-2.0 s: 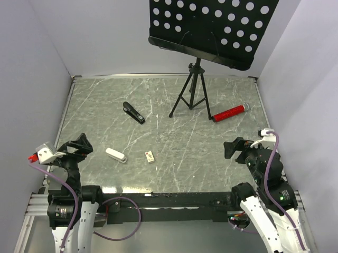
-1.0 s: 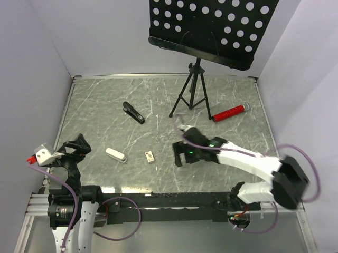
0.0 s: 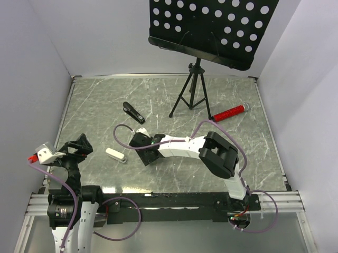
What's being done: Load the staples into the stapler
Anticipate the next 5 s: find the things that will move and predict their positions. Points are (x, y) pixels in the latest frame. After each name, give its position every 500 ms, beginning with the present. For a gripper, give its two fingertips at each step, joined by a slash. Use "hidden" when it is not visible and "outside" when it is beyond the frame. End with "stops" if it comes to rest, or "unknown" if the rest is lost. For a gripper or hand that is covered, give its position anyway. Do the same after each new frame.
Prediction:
robot's left gripper: (66, 145)/(82, 134) (69, 143)/(86, 133) (83, 135)/(100, 130) (97, 133)/(111, 127) (116, 135)/(128, 129) (126, 141)/(138, 135) (130, 146)/(143, 140) (135, 150)/(148, 145) (139, 156)/(152, 151) (144, 157)/(152, 155) (149, 155)/(152, 154)
robot's right gripper: (148, 161)/(156, 156) (160, 163)/(165, 158) (167, 165)/(174, 156) (164, 168)/(173, 157) (170, 158)/(181, 150) (163, 157)/(172, 153) (162, 154)/(168, 153) (161, 154)/(166, 153) (162, 156)/(164, 156) stops

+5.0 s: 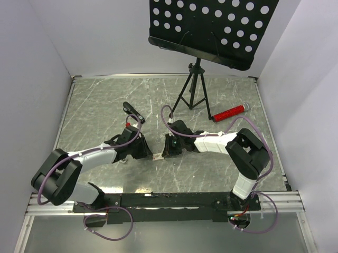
cream staple box sleeve: (158, 157) (158, 157) (158, 157) (158, 157) (165, 151) (170, 150) (171, 150) (170, 150) (170, 150) (171, 150) (175, 149)
robot's left gripper: (149, 155)/(152, 154) (149, 157)/(151, 157) (151, 157)/(152, 157) (151, 156)/(151, 156) (158, 149)/(158, 149) (161, 149)/(161, 149) stops
robot's right gripper: (163, 155)/(163, 155) (163, 155)/(163, 155) (163, 156)/(163, 156) (163, 156)/(163, 156) (170, 150)/(170, 150) (177, 150)/(177, 150) (182, 152)/(182, 152) (175, 149)/(179, 150) (173, 148)/(177, 150) (174, 149)/(174, 149) (178, 149)/(178, 149)

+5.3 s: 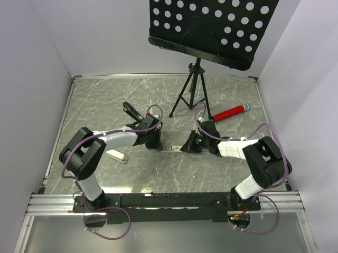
white stapler: (116, 155) (116, 155) (116, 155) (116, 155) (118, 154) (121, 154) (132, 151) (134, 148) (134, 148) (134, 148) (136, 143)
cream staple box sleeve: (177, 149) (185, 147) (187, 147) (187, 147) hidden hidden hidden hidden hidden hidden hidden
robot's left gripper: (161, 148)/(161, 148) (159, 148)/(162, 148) (147, 140)/(163, 139) (115, 146)/(132, 137) (105, 161)/(120, 149) (119, 157)/(124, 151) (140, 153)/(143, 150) (129, 149)/(139, 139) (125, 152)/(131, 147) (129, 153)/(130, 152) (134, 152)/(135, 152)
robot's right gripper: (181, 149)/(181, 149) (190, 148)/(190, 148) (189, 146)/(200, 149) (172, 141)/(187, 139) (163, 153)/(178, 147) (166, 158)/(180, 151) (170, 162)/(183, 154) (169, 161)/(183, 154) (168, 160)/(182, 154) (166, 160)/(179, 155) (155, 158)/(167, 153)

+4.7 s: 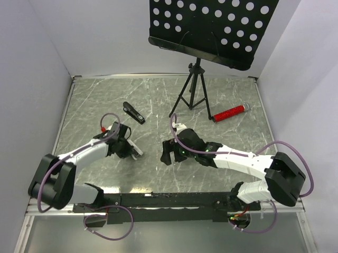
white stapler: (134, 149) (138, 138) (139, 138) (140, 137) (140, 136) (142, 135) (154, 145) (164, 154) stops
robot's left gripper: (132, 153)/(132, 153) (137, 143)/(137, 143) (139, 143)/(139, 142) (140, 142)/(141, 142) (141, 142)/(142, 142) (136, 149)/(142, 140) (136, 121)/(149, 129) (158, 129)/(159, 148) (166, 140)/(165, 150) (166, 145)/(163, 154) (167, 148)/(164, 157)
robot's right gripper: (161, 159)/(174, 154) (147, 155)/(158, 149) (143, 150)/(153, 144) (140, 149)/(150, 144) (139, 147)/(144, 144) (142, 147)/(146, 145) (157, 155)/(159, 151) (164, 162)/(166, 157) stops

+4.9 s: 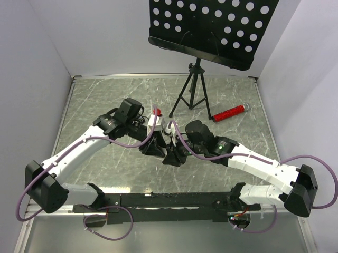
white stapler: (164, 153) (163, 153) (162, 142) (163, 133) (168, 130) (172, 128) (172, 129) (178, 123) (179, 123) (174, 127) (173, 130)
robot's left gripper: (167, 148)/(165, 156) (165, 152)/(164, 155) (161, 136)/(162, 141) (166, 129)/(168, 134) (171, 128)/(173, 132) (168, 124)/(170, 129) (156, 131)/(159, 134) (151, 130)/(154, 132) (150, 105)/(165, 109) (169, 118)/(180, 126) (173, 129)/(177, 134)
robot's right gripper: (163, 162)/(165, 157) (163, 162)/(164, 157) (171, 145)/(178, 137) (172, 136)/(179, 135) (175, 133)/(178, 133) (181, 128)/(181, 128) (188, 126)/(188, 126) (199, 117)/(199, 117) (196, 120)/(196, 120) (191, 124)/(191, 124) (189, 127)/(189, 127)

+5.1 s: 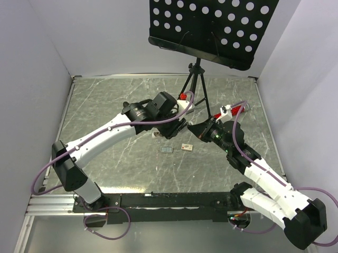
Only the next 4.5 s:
white stapler: (173, 130) (172, 132) (160, 142) (151, 156) (151, 165) (152, 169) stops
robot's left gripper: (172, 130)/(176, 135) (173, 134)/(174, 135) (163, 143)/(163, 143) (148, 161)/(148, 161) (149, 168)/(150, 168) (149, 168)/(149, 171) (150, 158)/(152, 172) (124, 121)/(142, 130) (94, 129)/(113, 124) (90, 130)/(109, 125)
robot's right gripper: (189, 127)/(189, 127) (189, 127)/(189, 127) (187, 131)/(193, 133) (198, 137)/(207, 140) (197, 140)/(206, 142) (196, 142)/(205, 145) (195, 142)/(206, 143) (183, 147)/(195, 139) (159, 168)/(163, 155) (149, 176)/(149, 169)

